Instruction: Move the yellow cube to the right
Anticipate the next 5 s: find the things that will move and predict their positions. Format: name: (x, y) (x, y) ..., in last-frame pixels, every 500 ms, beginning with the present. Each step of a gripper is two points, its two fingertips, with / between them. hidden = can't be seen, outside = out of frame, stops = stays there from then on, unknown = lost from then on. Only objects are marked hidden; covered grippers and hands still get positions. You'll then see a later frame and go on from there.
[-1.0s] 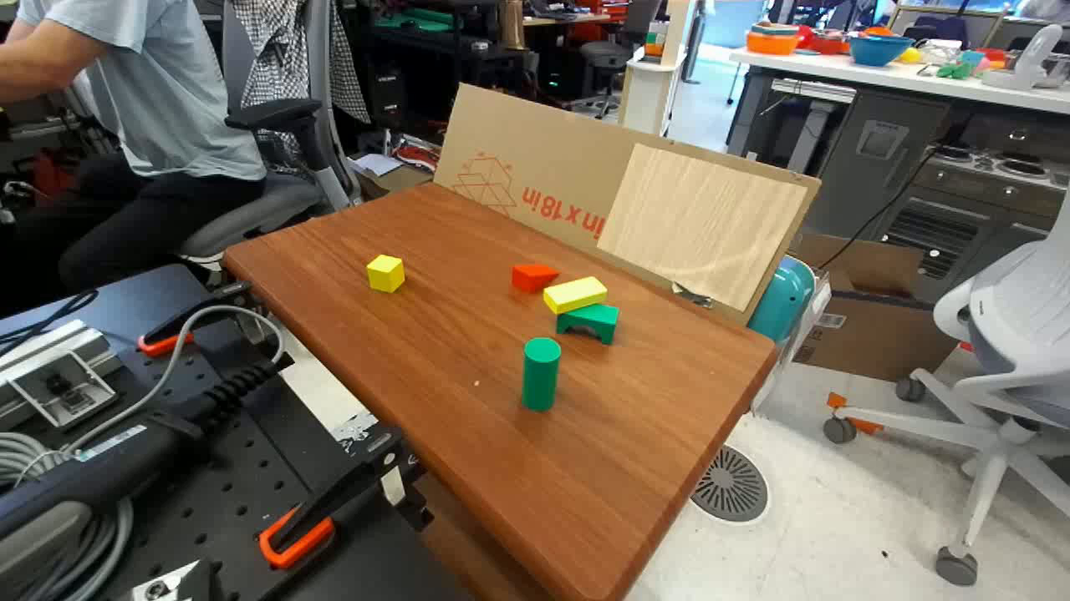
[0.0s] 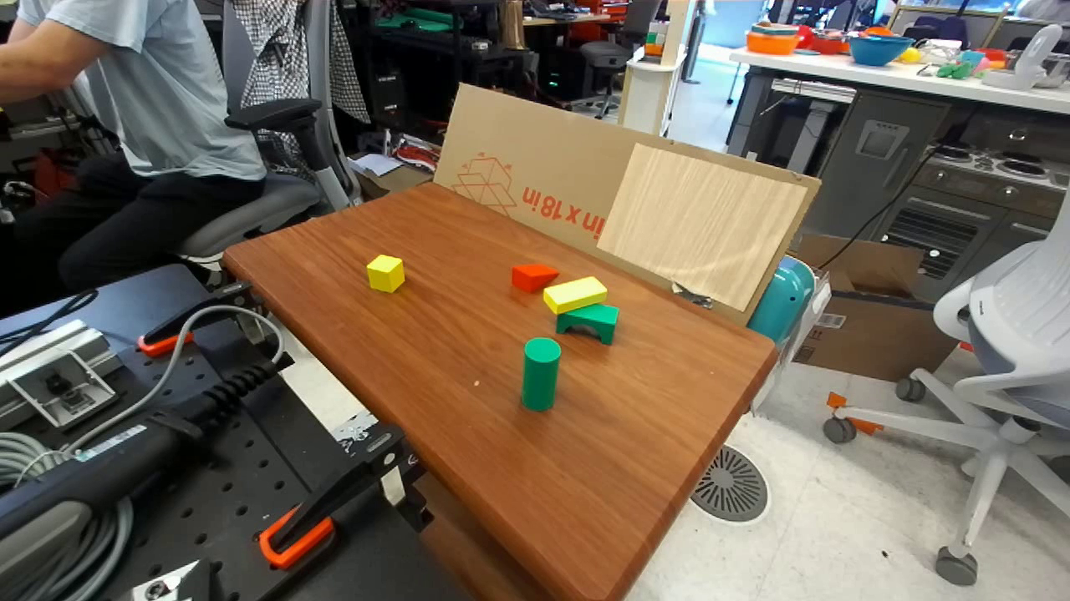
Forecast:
gripper: outside outside outside outside (325, 154)/(248, 112) (413, 232)/(332, 210) (433, 271)/(354, 260) (439, 266)/(363, 258) (422, 279)/(349, 270) (425, 290)/(366, 281) (415, 277)/(392, 272)

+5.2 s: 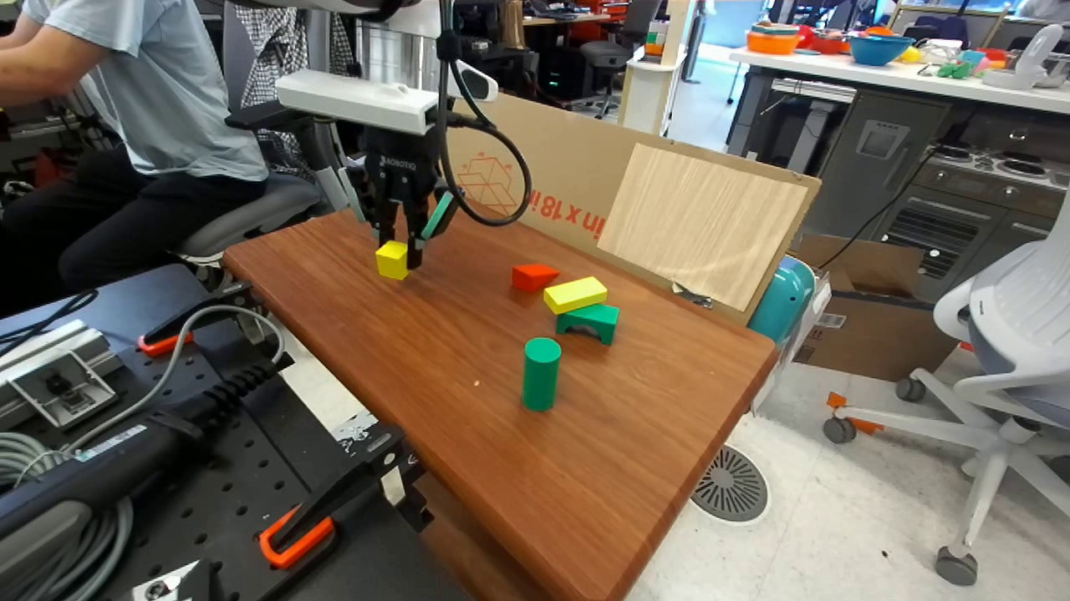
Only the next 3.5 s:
yellow cube: (393, 260) (403, 291) (413, 322) (424, 350) (440, 340) stops
gripper: (413, 269)/(390, 263) (435, 286)/(412, 275) (453, 367)/(431, 349) (445, 366)/(424, 349) (459, 357)/(440, 342) (476, 350)/(433, 321) (462, 270)/(400, 237) unknown

